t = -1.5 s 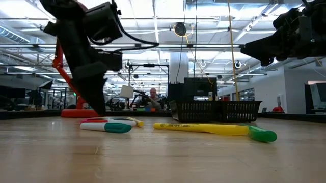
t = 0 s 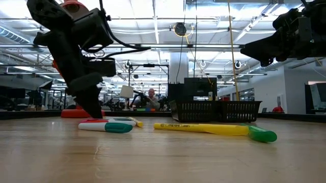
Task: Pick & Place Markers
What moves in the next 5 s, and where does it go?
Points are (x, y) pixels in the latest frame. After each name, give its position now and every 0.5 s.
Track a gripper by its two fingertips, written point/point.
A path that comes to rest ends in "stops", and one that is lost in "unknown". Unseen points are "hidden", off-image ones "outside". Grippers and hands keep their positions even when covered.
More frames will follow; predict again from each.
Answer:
yellow-capped white marker: (111, 119) (127, 85) (143, 50) (158, 16) (160, 9) (162, 10) (170, 11) (175, 22) (186, 42) (209, 75) hidden
robot's left gripper: (93, 127)/(93, 127) (119, 66)/(118, 65) outside (156, 22)/(156, 20) (160, 16)/(159, 15) (160, 16)/(160, 16) (169, 17)/(169, 17) (171, 19)/(171, 18) (162, 39)/(165, 39) (156, 57)/(159, 57) (156, 60)/(159, 60)
robot's right gripper: (247, 59)/(244, 62) (247, 59)/(244, 63) (246, 38)/(243, 43) (230, 25)/(231, 30) (185, 21)/(187, 28) outside/(181, 3) outside/(172, 6) (169, 6)/(169, 7) (183, 36)/(184, 36) (205, 72)/(205, 72) (205, 78)/(207, 78)

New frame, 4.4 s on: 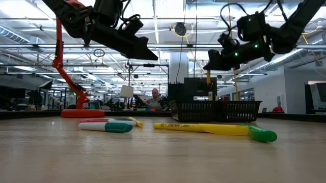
dark-green-capped marker: (108, 120) (108, 120) (108, 120) (108, 120) (108, 120) (108, 120) (110, 120) (131, 84) (152, 47) (174, 11) (173, 13)
yellow highlighter: (135, 121) (135, 121) (135, 121) (135, 121) (135, 121) (135, 121) (145, 121) (148, 121) (152, 121) (155, 121) (155, 121)
robot's left gripper: (155, 57)/(159, 58) (156, 59)/(159, 59) (150, 73)/(154, 73) (139, 93)/(140, 92) (112, 107)/(107, 107) (108, 125)/(105, 126) (96, 132)/(96, 133) (137, 47)/(136, 47) (162, 14)/(162, 14) (173, 14)/(173, 13) (173, 18)/(173, 17)
robot's right gripper: (204, 68)/(205, 68) (205, 78)/(207, 78) (204, 76)/(207, 77) (188, 49)/(190, 51) (188, 46)/(190, 47) (189, 36)/(191, 37) (190, 34)/(192, 35) (190, 37)/(192, 38) (180, 5)/(181, 11) (166, 10)/(168, 15) (166, 11)/(167, 12)

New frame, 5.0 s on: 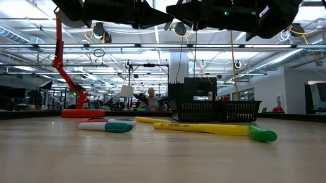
dark-green-capped marker: (173, 13) (180, 34) (201, 73) (213, 93) (211, 102) hidden hidden hidden hidden hidden hidden
pink-capped marker: (105, 122) (105, 122) (105, 122) (105, 122) (105, 122) (105, 122) (105, 122) (105, 122) (105, 122) (106, 122) (116, 103)
robot's left gripper: (173, 18)/(173, 17) (157, 49)/(162, 49) (146, 66)/(152, 68) (147, 69)/(152, 70) (147, 68)/(152, 70) (147, 69)/(152, 70) (136, 84)/(138, 85) (112, 105)/(107, 104) (108, 114)/(108, 114) (98, 134)/(100, 137) (105, 129)/(105, 130)
robot's right gripper: (166, 11)/(167, 12) (174, 33)/(174, 33) (195, 73)/(196, 73) (207, 91)/(208, 91) (209, 101)/(210, 101) (206, 99)/(211, 99) (200, 88)/(205, 88) (195, 66)/(199, 67) (193, 45)/(197, 46) stops

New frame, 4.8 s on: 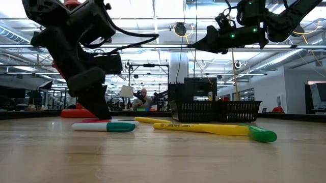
pink-capped marker: (107, 121) (130, 76) (161, 40) (165, 32) (169, 25) (171, 23) (173, 27) (178, 45) (190, 59) (199, 76) (208, 94)
robot's left gripper: (98, 136)/(98, 137) (138, 76)/(138, 75) (164, 36)/(164, 36) (167, 26)/(166, 25) (173, 20)/(172, 20) (174, 17)/(173, 17) (174, 20)/(173, 19) (176, 33)/(175, 29) (167, 41)/(170, 39) (164, 45)/(166, 44) (164, 45)/(166, 44)
robot's right gripper: (193, 45)/(197, 47) (193, 47)/(197, 49) (191, 51)/(193, 53) (183, 27)/(184, 31) (173, 13)/(176, 18) (170, 10)/(172, 13) (164, 17)/(164, 18) (166, 32)/(167, 33) (186, 58)/(187, 58) (208, 79)/(209, 79) (207, 93)/(207, 93)

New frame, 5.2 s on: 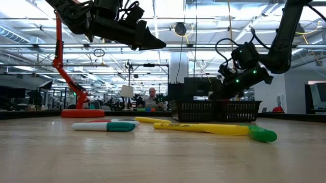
black-capped marker: (111, 122) (111, 122) (111, 122) (111, 122) (111, 122) (111, 122) (109, 123) (107, 123) (104, 123) (107, 123) (125, 96)
robot's left gripper: (164, 45)/(166, 44) (164, 46)/(166, 44) (163, 49)/(166, 47) (124, 93)/(122, 92) (110, 120)/(111, 120) (106, 125)/(108, 123) (104, 122)/(104, 119) (103, 123)/(105, 119) (92, 137)/(93, 137) (92, 135)/(91, 137) (113, 116)/(113, 117)
robot's right gripper: (209, 99)/(210, 99) (209, 103)/(212, 103) (200, 78)/(203, 79) (197, 46)/(199, 47) (198, 33)/(200, 34) (201, 22)/(203, 23) (200, 25)/(202, 26) stops

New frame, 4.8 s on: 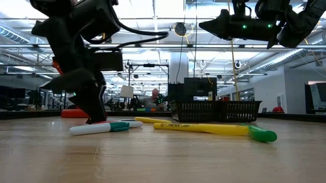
black-capped marker: (110, 123) (143, 66) (169, 15) (168, 16) (167, 17) (174, 36) (191, 64) (212, 93) hidden hidden hidden
robot's left gripper: (96, 133)/(95, 134) (145, 67)/(145, 68) (168, 21)/(168, 21) (167, 20)/(167, 20) (167, 22)/(166, 21) (168, 36)/(166, 32) (160, 51)/(165, 49) (159, 56)/(162, 55) (154, 71)/(155, 68) (138, 97)/(136, 96) (113, 122)/(111, 124)
robot's right gripper: (200, 25)/(202, 27) (199, 30)/(201, 31) (194, 28)/(195, 28) (167, 17)/(171, 20) (162, 17)/(163, 18) (167, 34)/(167, 34) (188, 68)/(189, 68) (208, 91)/(210, 91) (202, 76)/(207, 76) (201, 19)/(203, 24) outside/(202, 5)

